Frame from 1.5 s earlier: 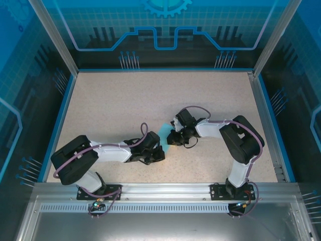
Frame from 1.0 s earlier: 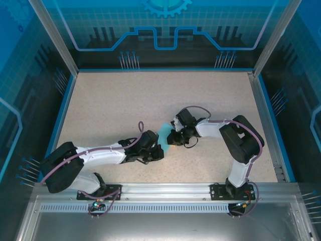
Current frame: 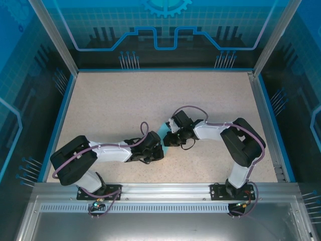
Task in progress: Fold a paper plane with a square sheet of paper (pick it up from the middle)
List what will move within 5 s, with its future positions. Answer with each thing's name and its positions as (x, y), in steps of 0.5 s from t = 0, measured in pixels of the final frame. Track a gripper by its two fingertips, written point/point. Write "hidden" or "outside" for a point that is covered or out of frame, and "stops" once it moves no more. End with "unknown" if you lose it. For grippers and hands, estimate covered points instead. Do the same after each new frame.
robot's left gripper: (162, 156)/(162, 156) (161, 156)/(161, 156) (162, 156)/(162, 156) (160, 158)/(162, 157) (140, 140)/(148, 136) (127, 145)/(138, 138) (126, 145)/(139, 138) (138, 147)/(150, 141) (148, 157)/(158, 152) (151, 156)/(162, 152) (153, 156)/(163, 152)
robot's right gripper: (164, 145)/(166, 145) (166, 145)/(167, 145) (173, 134)/(174, 135) (180, 123)/(181, 123) (167, 135)/(169, 135) (153, 151)/(155, 151) (167, 148)/(171, 146) (166, 138)/(173, 138) stops

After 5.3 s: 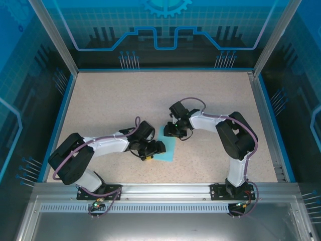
robot's left gripper: (153, 157)/(164, 153) (156, 156)/(166, 152) (164, 148)/(173, 145) (166, 147)/(173, 145) (165, 147)/(170, 145) (165, 146)/(169, 145) (165, 147)/(169, 145) (165, 146)/(169, 144) (167, 148)/(170, 146) (167, 149)/(170, 147) (170, 146)/(173, 145)
robot's right gripper: (166, 136)/(172, 136) (167, 136)/(172, 137) (167, 136)/(172, 137) (167, 135)/(172, 136) (175, 137)/(181, 138) (174, 146)/(178, 147) (172, 146)/(175, 146) stops

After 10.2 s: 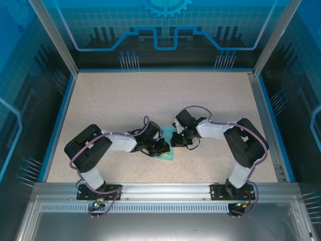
robot's left gripper: (168, 153)/(169, 152) (167, 152)/(168, 151) (166, 148)/(167, 147) (161, 147)/(163, 146) (163, 141)/(165, 140) (160, 142)/(162, 141) (158, 141)/(161, 140) (163, 143)/(165, 142) (162, 145)/(164, 145) stops
robot's right gripper: (172, 146)/(173, 146) (173, 146)/(173, 146) (173, 146)/(174, 146) (173, 146)/(173, 146) (173, 146)/(173, 146) (173, 146)/(173, 146) (173, 146)/(173, 146) (173, 146)/(173, 146) (172, 145)/(173, 145) (166, 150)/(167, 149) (168, 157)/(169, 156)

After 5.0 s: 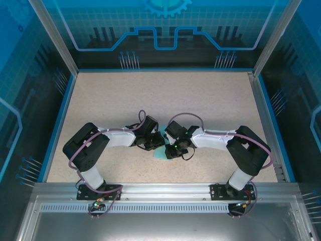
robot's left gripper: (162, 146)/(163, 145) (162, 146)/(163, 145) (162, 146)/(163, 145) (162, 146)/(163, 145) (162, 146)/(163, 145) (162, 146)/(163, 145) (163, 146)/(164, 146) (163, 146)/(164, 146) (163, 146)/(165, 145) (168, 150)/(169, 149) (168, 153)/(169, 153)
robot's right gripper: (168, 157)/(169, 156) (170, 157)/(171, 157) (170, 157)/(171, 157) (170, 158)/(171, 158) (174, 159)/(175, 159) (167, 154)/(168, 154) (171, 157)/(172, 157) (173, 155)/(173, 155) (174, 158)/(174, 158) stops

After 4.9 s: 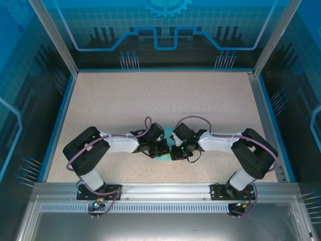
robot's left gripper: (168, 153)/(168, 153) (167, 152)/(167, 152) (162, 147)/(162, 147) (156, 142)/(157, 141) (148, 136)/(152, 134) (148, 141)/(154, 138) (156, 144)/(161, 142) (160, 146)/(165, 143) (162, 144)/(167, 141) (163, 143)/(169, 141) (166, 143)/(167, 143)
robot's right gripper: (173, 158)/(173, 158) (173, 159)/(173, 159) (172, 158)/(172, 158) (172, 158)/(172, 158) (170, 150)/(175, 149) (171, 139)/(177, 139) (171, 141)/(172, 141) (175, 142)/(175, 142) (175, 142)/(175, 142) (175, 142)/(176, 142) (174, 139)/(180, 139)

